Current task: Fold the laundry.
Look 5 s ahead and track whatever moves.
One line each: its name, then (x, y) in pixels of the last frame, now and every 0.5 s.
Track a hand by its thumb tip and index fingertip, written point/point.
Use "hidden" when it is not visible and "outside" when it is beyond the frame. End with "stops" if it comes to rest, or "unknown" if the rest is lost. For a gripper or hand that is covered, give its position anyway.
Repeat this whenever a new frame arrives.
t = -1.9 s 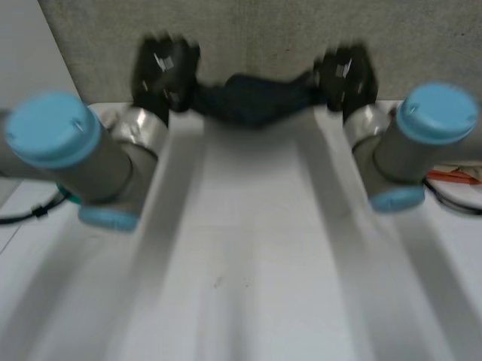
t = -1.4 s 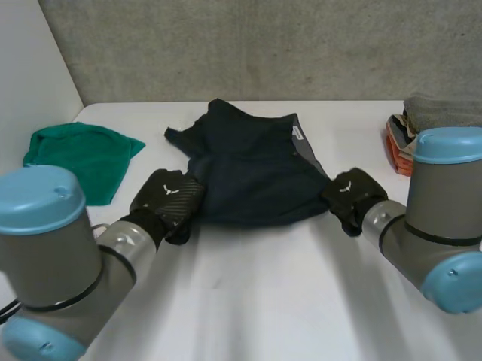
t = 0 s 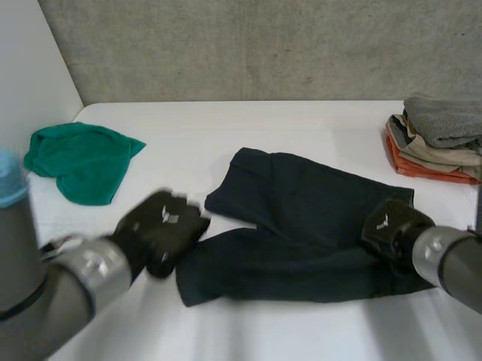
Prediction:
dark navy shorts: (301, 233) (304, 208) (311, 202) (306, 204) (296, 205) (295, 206) (294, 209) (292, 210) (291, 204) (306, 163) (405, 73)
left robot hand: (181, 259)/(205, 229) (231, 149)/(254, 101) (234, 164)/(260, 99) (222, 175)/(246, 105) (215, 166)/(237, 90) (231, 180)/(251, 113) (252, 212)/(269, 160) (277, 201)/(306, 142) (300, 167)/(354, 87) (301, 165)/(360, 75) (302, 123)/(360, 15)
right robot hand: (380, 256)/(364, 237) (384, 180)/(373, 144) (399, 218)/(386, 164) (354, 245)/(332, 195) (263, 223)/(234, 185) (288, 217)/(268, 171) (318, 221)/(310, 168) (328, 243)/(320, 183) (313, 259)/(297, 201) (329, 182)/(314, 137) (446, 76)/(433, 38)

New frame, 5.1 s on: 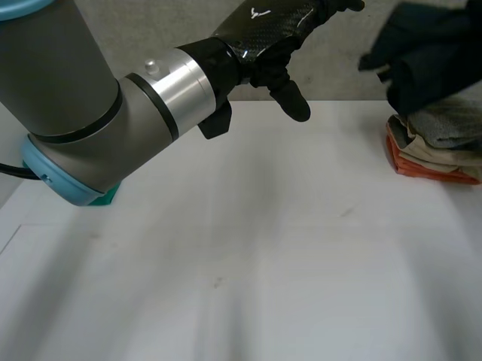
dark navy shorts: (433, 54) (446, 86) (447, 107) (444, 113) stops
green towel: (84, 160) (84, 160) (84, 160) (84, 160) (84, 160) (84, 157) (144, 141) (227, 174) (253, 181) (247, 143) (271, 68)
left robot hand: (304, 117)/(361, 6) (303, 134)/(356, 32) (316, 147)/(372, 45) (232, 95)/(265, 19) (112, 126)/(128, 74) (78, 164)/(90, 133) (151, 125)/(162, 99) (222, 152)/(241, 97) (215, 155)/(235, 99) (177, 106)/(191, 74) (134, 64)/(143, 41)
right robot hand: (478, 60)/(467, 23) outside outside outside (362, 229)/(331, 165) (361, 233)/(330, 170) (365, 230)/(335, 167) (377, 228)/(354, 162) (371, 188)/(354, 133) (351, 121)/(338, 86) (335, 68)/(320, 38)

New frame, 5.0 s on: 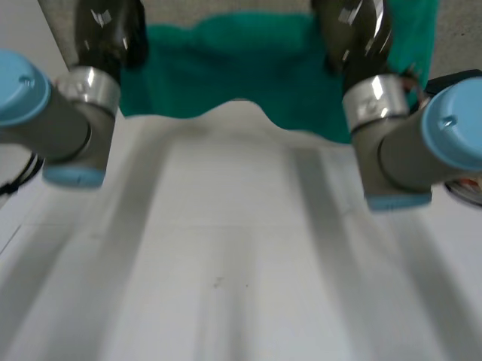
green towel: (271, 68) (249, 209) (247, 209) (247, 209) (246, 208) (242, 203) (243, 192) (253, 191) (263, 190) (245, 78) (263, 165)
left robot hand: (134, 64)/(143, 41) (119, 250)/(145, 192) (172, 220)/(191, 180) (173, 220)/(188, 189) (170, 214)/(183, 190) (156, 178)/(166, 157) (145, 145)/(155, 125) (137, 148)/(147, 129) (130, 151)/(139, 134) (87, 45)/(95, 34) (118, 149)/(126, 131)
right robot hand: (335, 68)/(320, 38) (301, 242)/(285, 217) (300, 248)/(282, 223) (301, 246)/(285, 221) (303, 244)/(286, 219) (313, 235)/(294, 203) (356, 201)/(329, 145) (360, 184)/(338, 143) (364, 166)/(346, 142) (386, 50)/(377, 35) (353, 193)/(331, 143)

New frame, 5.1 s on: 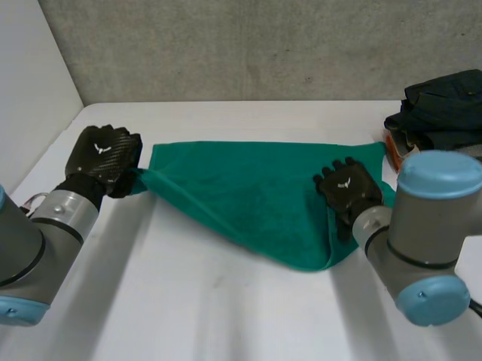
green towel: (270, 196) (267, 194) (273, 202) (279, 211) (279, 216) (279, 215) (261, 196) (262, 213) (264, 218) (265, 199) (266, 166)
left robot hand: (130, 184)/(137, 164) (124, 180)/(133, 159) (120, 182)/(129, 161) (117, 184)/(125, 162) (122, 191)/(131, 169) (123, 193)/(132, 171) (94, 153)/(105, 128) (109, 185)/(120, 163) (113, 194)/(125, 172) (113, 165)/(125, 143) (114, 118)/(125, 96)
right robot hand: (343, 238)/(317, 179) (357, 213)/(315, 178) (386, 236)/(350, 204) (414, 259)/(386, 231) (397, 270)/(358, 223) (371, 262)/(345, 232) (429, 196)/(400, 167) (402, 217)/(376, 174) (371, 223)/(349, 193) (375, 187)/(357, 164) (399, 129)/(385, 106)

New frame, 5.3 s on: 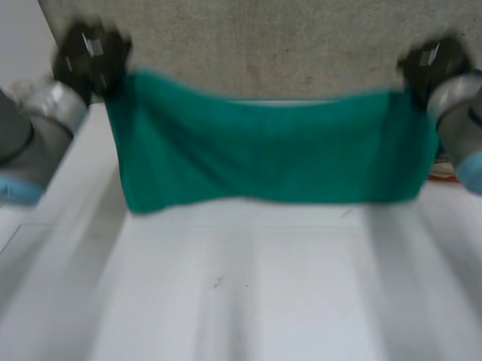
green towel: (267, 147) (249, 98) (252, 244) (249, 213) (252, 210) (255, 208) (256, 210) (257, 214) (258, 218) (259, 218) (262, 219)
left robot hand: (114, 90)/(126, 68) (104, 113)/(114, 94) (107, 301)/(125, 275) (124, 199)/(139, 171) (135, 197)/(151, 152) (146, 196)/(162, 133) (149, 193)/(165, 123) (147, 190)/(163, 118) (149, 189)/(167, 115) (202, 204)/(222, 138) (228, 219)/(243, 161)
right robot hand: (414, 94)/(401, 71) (390, 94)/(378, 68) (413, 272)/(390, 252) (373, 177)/(359, 149) (383, 198)/(369, 167) (393, 219)/(379, 185) (366, 226)/(346, 186) (315, 222)/(284, 176) (276, 223)/(237, 170) (324, 247)/(299, 196) (333, 246)/(313, 210)

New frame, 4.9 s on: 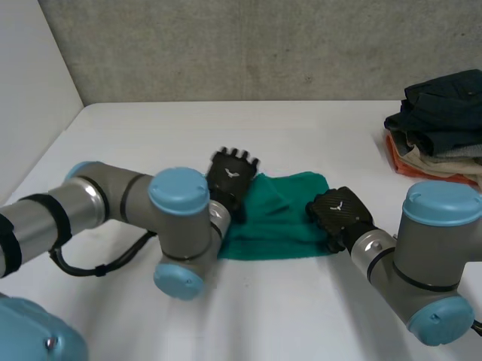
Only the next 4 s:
green towel: (260, 218) (270, 222) (253, 228) (251, 231) (247, 232) (246, 232) (237, 213) (304, 138) (448, 11)
left robot hand: (241, 220)/(256, 162) (175, 215)/(191, 156) (163, 199)/(179, 129) (233, 193)/(249, 117) (221, 263)/(233, 198) (257, 195)/(307, 117) (259, 184)/(316, 110) (261, 161)/(319, 81) (264, 131)/(313, 32)
right robot hand: (330, 247)/(310, 209) (346, 244)/(328, 214) (237, 269)/(201, 230) (288, 223)/(270, 152) (309, 247)/(282, 190) (277, 283)/(243, 221) (264, 240)/(240, 195) (331, 154)/(314, 119) (480, 34)/(467, 0)

